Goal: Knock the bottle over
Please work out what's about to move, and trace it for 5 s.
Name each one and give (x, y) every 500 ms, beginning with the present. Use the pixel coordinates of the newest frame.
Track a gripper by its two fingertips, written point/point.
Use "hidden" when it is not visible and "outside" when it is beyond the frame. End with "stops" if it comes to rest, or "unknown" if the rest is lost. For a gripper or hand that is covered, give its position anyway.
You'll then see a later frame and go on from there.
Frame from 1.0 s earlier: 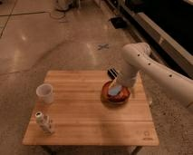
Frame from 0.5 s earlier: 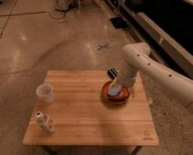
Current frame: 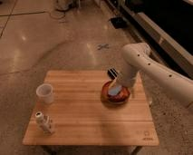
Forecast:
robot's right gripper: (129, 97)/(108, 90) (129, 97)/(108, 90) (129, 97)/(108, 91) (127, 98)/(106, 92) (114, 101)/(92, 100) (101, 104)/(79, 105) (87, 112)/(65, 114) (79, 117)/(56, 121) (80, 117)/(56, 121) (75, 116)/(52, 118) (68, 119)/(43, 122)

